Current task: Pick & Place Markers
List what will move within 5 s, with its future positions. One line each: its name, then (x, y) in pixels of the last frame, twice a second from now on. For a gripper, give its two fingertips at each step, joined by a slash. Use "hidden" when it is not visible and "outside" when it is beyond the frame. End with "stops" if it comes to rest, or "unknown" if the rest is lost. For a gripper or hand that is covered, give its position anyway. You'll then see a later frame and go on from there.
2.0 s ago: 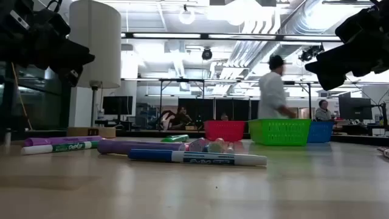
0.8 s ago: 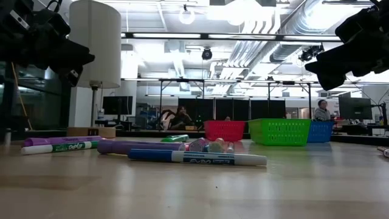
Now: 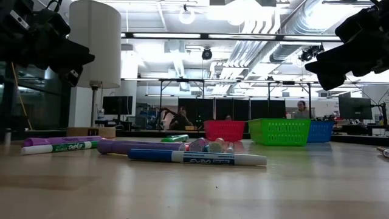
robot's right gripper: (314, 60)/(305, 68) (314, 60)/(305, 68) (314, 60)/(305, 68) (314, 60)/(305, 68) (310, 56)/(302, 65) (304, 55)/(299, 67) (296, 61)/(296, 73) (288, 32)/(290, 41) (286, 33)/(290, 41) (332, 53)/(346, 59) outside

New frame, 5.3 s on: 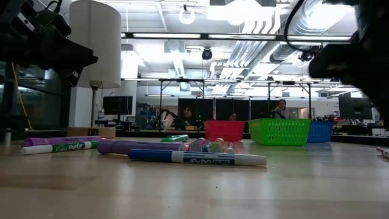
brown-capped marker: (386, 152) hidden hidden hidden (381, 153) (376, 151) (370, 139) (356, 121) (326, 110) (304, 104) (299, 106)
robot's right gripper: outside outside outside outside outside outside outside (354, 123)/(356, 123) (314, 106)/(315, 107) (301, 107)/(302, 107) (298, 106)/(299, 106)

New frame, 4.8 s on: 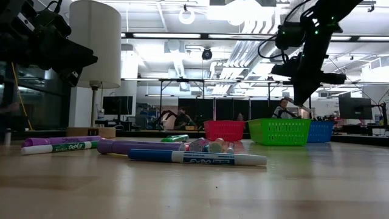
robot's right gripper: (297, 106)/(298, 107) (300, 110)/(301, 110) (300, 127)/(301, 127) (298, 128)/(301, 128) (296, 125)/(301, 125) (284, 103)/(289, 106) (265, 91)/(270, 95) (255, 73)/(257, 79) (243, 41)/(242, 48) (207, 79)/(206, 84) (196, 72)/(195, 79)

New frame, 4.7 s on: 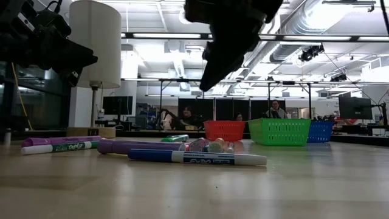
blue Expo marker: (198, 158) (198, 158) (198, 158) (198, 158) (196, 157) (196, 157) (222, 150) (265, 141) (262, 167) (315, 177) (351, 172)
robot's right gripper: (201, 83)/(200, 88) (210, 77)/(210, 84) (224, 127)/(222, 129) (228, 139)/(226, 140) (224, 151)/(223, 152) (223, 173)/(223, 171) (259, 179)/(258, 178) (299, 150)/(298, 150) (327, 124)/(326, 124) (305, 125)/(305, 125) (323, 124)/(322, 124)

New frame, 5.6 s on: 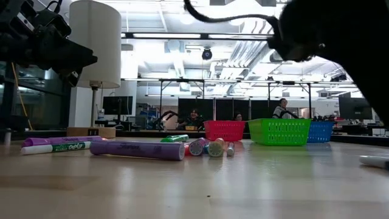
blue Expo marker: (384, 163) (386, 163) (387, 162) (386, 163) (384, 163) (353, 139) (320, 115) (299, 101) (278, 87) (284, 94) (292, 106)
robot's right gripper: outside outside outside outside outside (344, 147)/(346, 146) (292, 101)/(294, 101) (271, 83)/(272, 83) (277, 89)/(278, 89) (282, 94)/(283, 94) (289, 111)/(290, 111)

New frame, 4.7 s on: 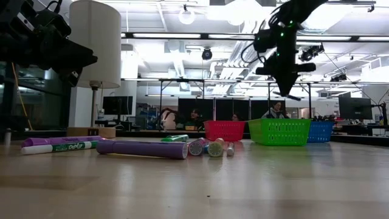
blue Expo marker: (286, 96) (296, 113) hidden hidden hidden hidden hidden hidden hidden hidden hidden
robot's right gripper: (284, 98)/(285, 98) (297, 115)/(298, 115) (312, 129)/(313, 129) (303, 134)/(306, 132) (303, 129)/(308, 126) (282, 110)/(287, 109) (270, 101)/(276, 100) (244, 87)/(254, 88) (238, 114)/(250, 116) (229, 140)/(243, 141) (225, 146)/(239, 146)

